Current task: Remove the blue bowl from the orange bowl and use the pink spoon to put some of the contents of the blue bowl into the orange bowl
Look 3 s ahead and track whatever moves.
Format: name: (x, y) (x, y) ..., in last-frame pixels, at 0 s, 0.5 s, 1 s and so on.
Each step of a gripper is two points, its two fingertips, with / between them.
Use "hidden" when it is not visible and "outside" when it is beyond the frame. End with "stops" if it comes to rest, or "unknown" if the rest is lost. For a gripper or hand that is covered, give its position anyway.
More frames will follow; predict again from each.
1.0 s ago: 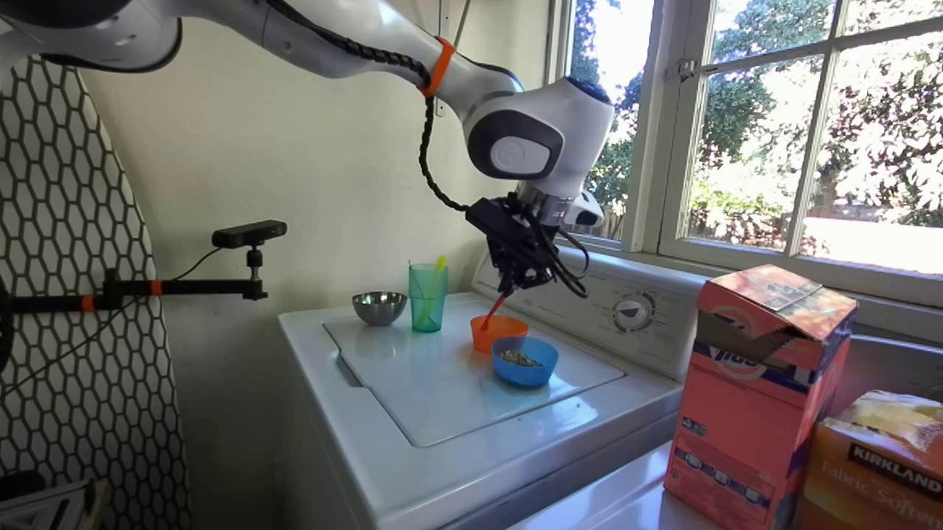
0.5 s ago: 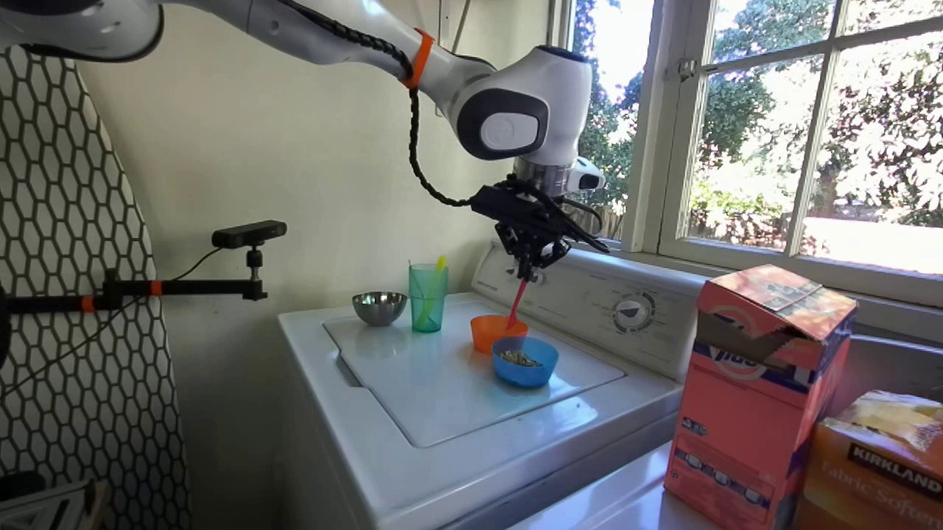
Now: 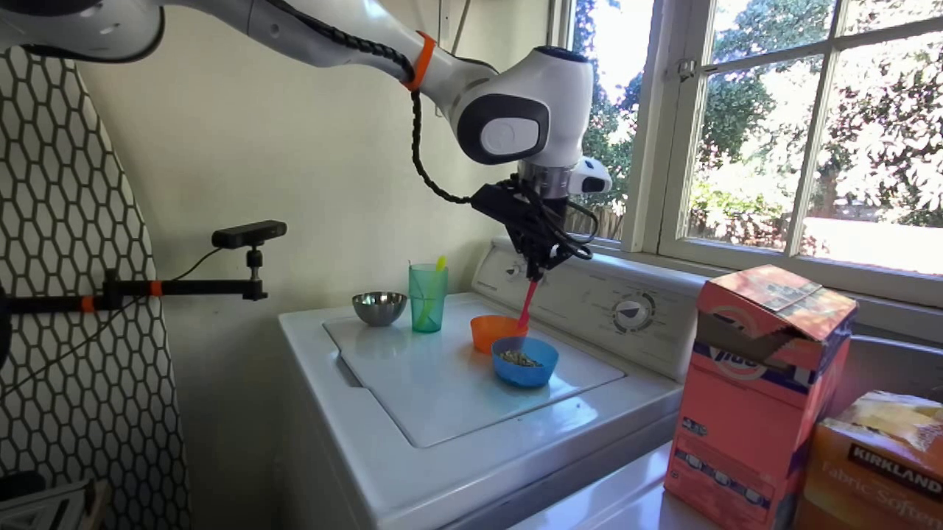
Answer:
pink spoon: (528, 306) (530, 298) (534, 305) (538, 334) (537, 357) (535, 379) (533, 392)
gripper: (537, 279)/(533, 277) (531, 264)/(528, 261) (553, 284)/(550, 279) (551, 321)/(550, 316) (540, 328)/(539, 322) (530, 336)/(528, 325) (533, 354)/(525, 312)

